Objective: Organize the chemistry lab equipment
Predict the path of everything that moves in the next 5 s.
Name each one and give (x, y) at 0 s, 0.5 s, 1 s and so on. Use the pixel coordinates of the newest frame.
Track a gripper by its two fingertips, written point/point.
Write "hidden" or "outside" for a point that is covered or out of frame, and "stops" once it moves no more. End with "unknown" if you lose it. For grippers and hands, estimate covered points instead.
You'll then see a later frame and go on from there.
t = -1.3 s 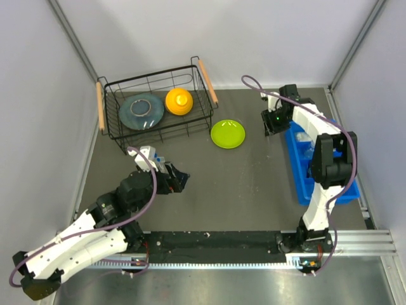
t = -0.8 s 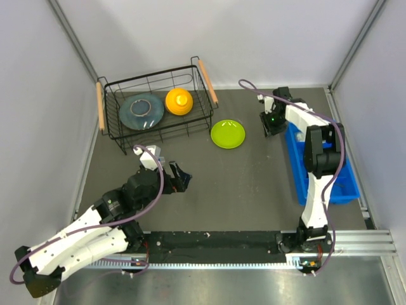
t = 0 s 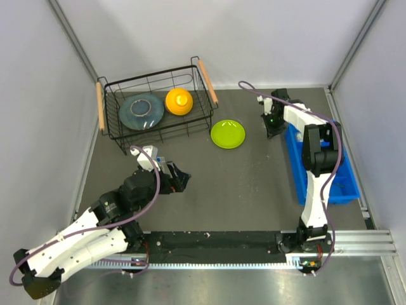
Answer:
clear glass funnel: (267, 135) (272, 131) (283, 131) (306, 152) hidden hidden hidden hidden hidden hidden hidden
robot's left gripper: (170, 176)/(189, 175) (169, 175)/(188, 175) (169, 175)/(188, 175) (170, 176)/(190, 176) (170, 177)/(190, 178) (171, 177)/(191, 179) (171, 179)/(190, 180) (171, 179)/(191, 181) (171, 178)/(191, 180) (165, 172)/(186, 174) (148, 150)/(172, 152)
robot's right gripper: (269, 137)/(269, 137) (265, 135)/(266, 135) (281, 127)/(281, 127) (307, 157)/(308, 156) (327, 188)/(327, 187) (333, 194)/(333, 194) (330, 189)/(330, 188) (325, 188)/(325, 187) (323, 193)/(323, 191) (322, 174)/(326, 166) (281, 145)/(296, 130)

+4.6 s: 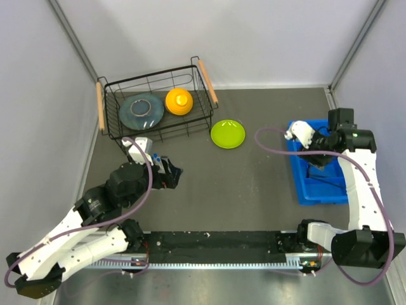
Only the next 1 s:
robot's left gripper: (159, 167)/(181, 169) (145, 147)/(169, 149) (139, 147)/(163, 149)
robot's right gripper: (311, 164)/(318, 152) (280, 137)/(298, 121) (297, 111)/(322, 109)

